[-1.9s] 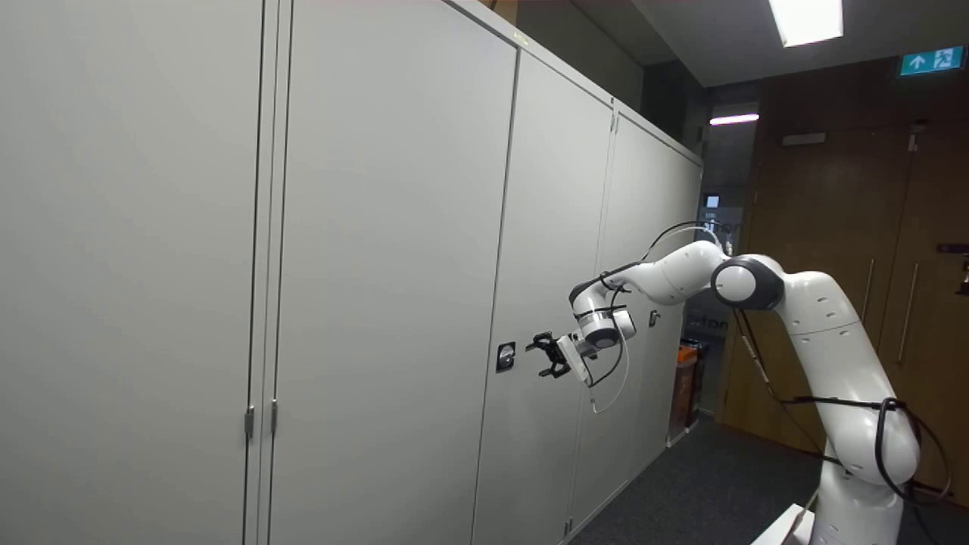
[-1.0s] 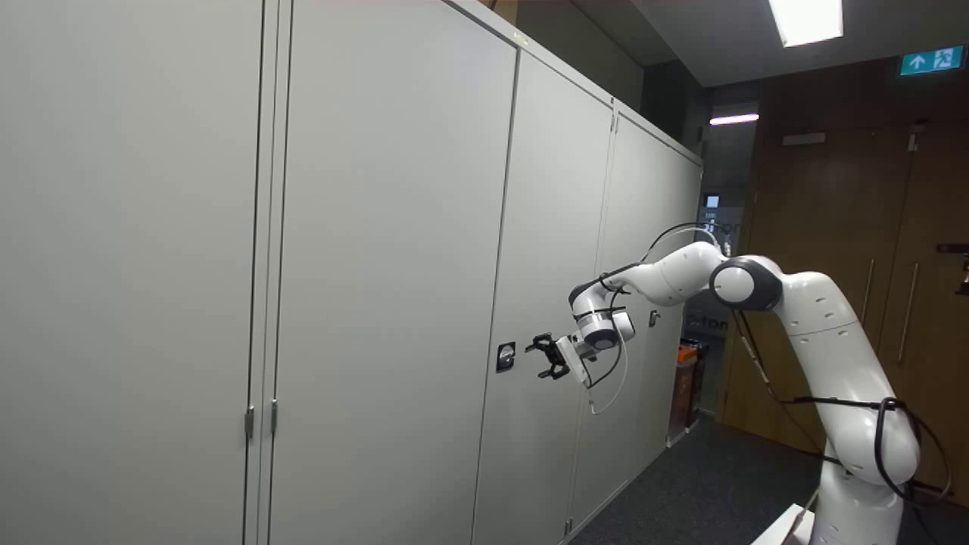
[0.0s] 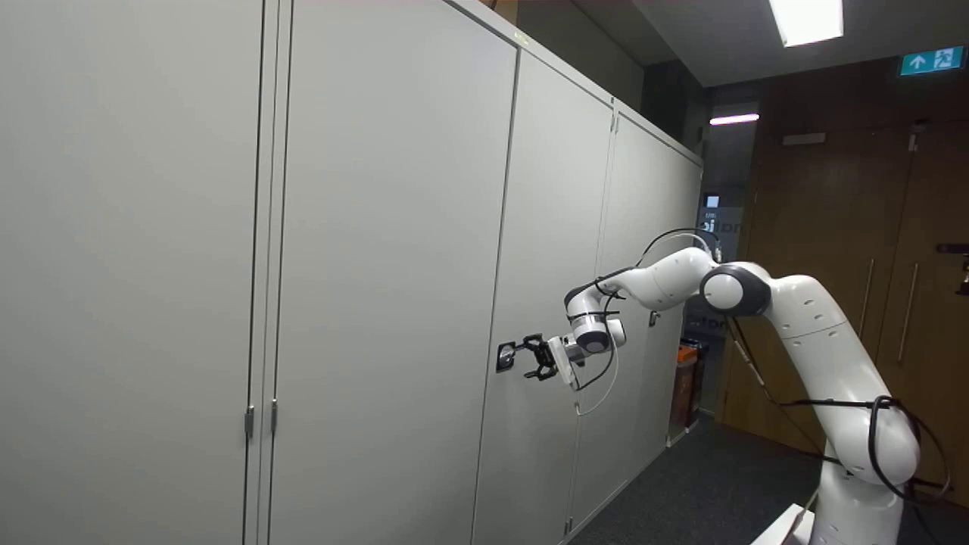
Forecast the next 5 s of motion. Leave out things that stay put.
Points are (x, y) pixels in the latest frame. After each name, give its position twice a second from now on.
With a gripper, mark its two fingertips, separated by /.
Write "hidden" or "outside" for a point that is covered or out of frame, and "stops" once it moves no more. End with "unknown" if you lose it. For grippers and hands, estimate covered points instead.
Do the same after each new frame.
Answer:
gripper: (525, 376)/(515, 353) (519, 373)/(511, 352) (516, 369)/(509, 350) (512, 368)/(507, 352) (508, 362)/(506, 353) (509, 362)/(506, 353) (509, 362)/(507, 353) (512, 363)/(510, 354) (517, 365)/(515, 356) (522, 366)/(519, 357) (527, 368)/(525, 359)

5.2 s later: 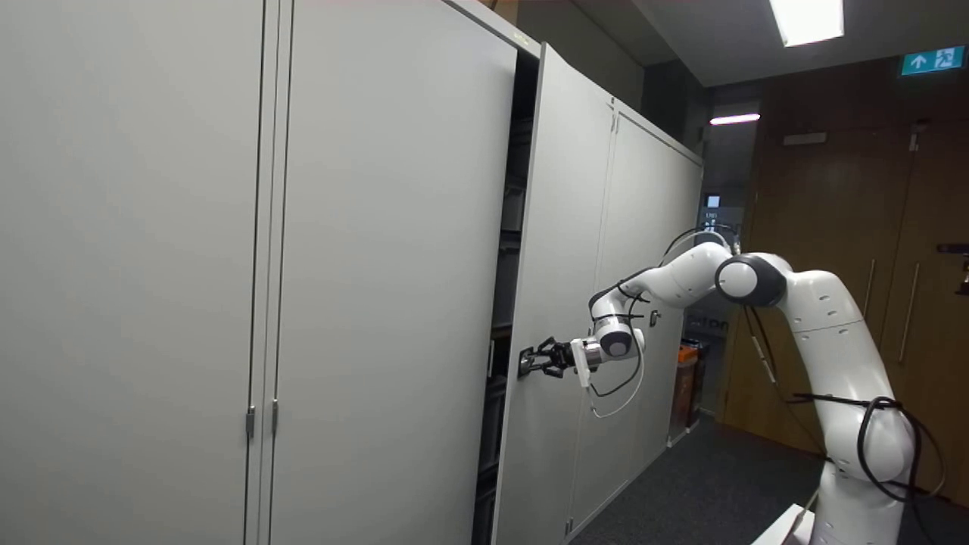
gripper: (529, 368)/(526, 359) (533, 370)/(530, 361) (538, 371)/(535, 362) (543, 372)/(541, 363) (547, 373)/(544, 364) (548, 372)/(545, 358) (553, 351)/(549, 325) (553, 348)/(550, 322) (554, 350)/(550, 325) stops

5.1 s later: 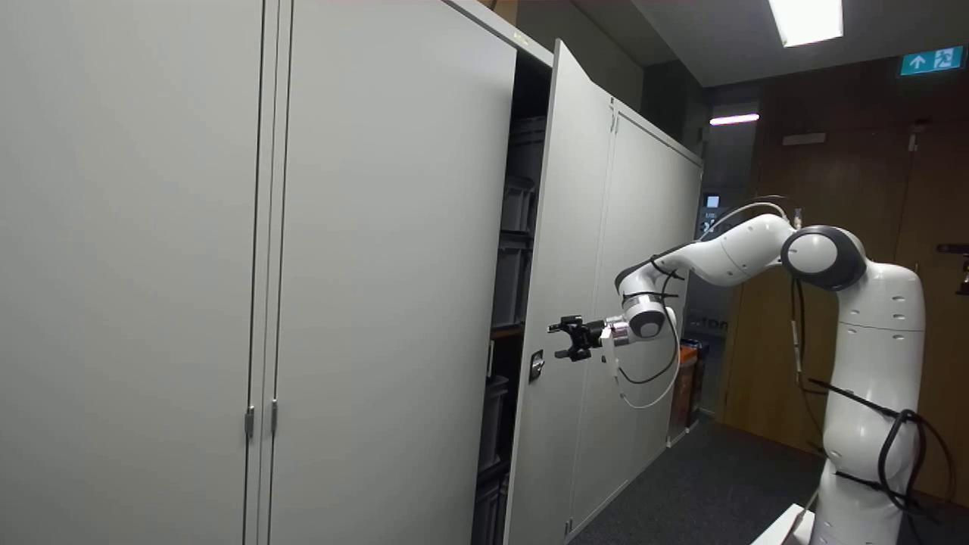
gripper: (554, 356)/(547, 333) (549, 359)/(539, 339) (544, 363)/(530, 347) (534, 355)/(518, 341) (527, 359)/(509, 350) (517, 367)/(499, 364) (512, 362)/(492, 361) (516, 352)/(496, 352) (507, 352)/(486, 352) stops

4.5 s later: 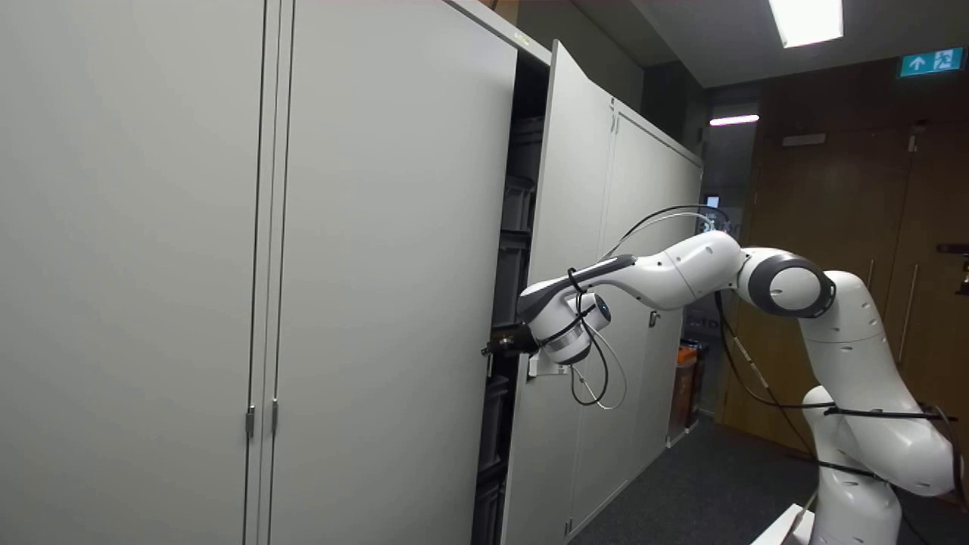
gripper: (505, 353)/(483, 352) (505, 353)/(483, 352) (505, 353)/(483, 353) (508, 353)/(484, 351) (518, 355)/(492, 351) (531, 355)/(504, 350) (544, 358)/(517, 353) (552, 352)/(525, 350) (556, 347)/(529, 346) stops

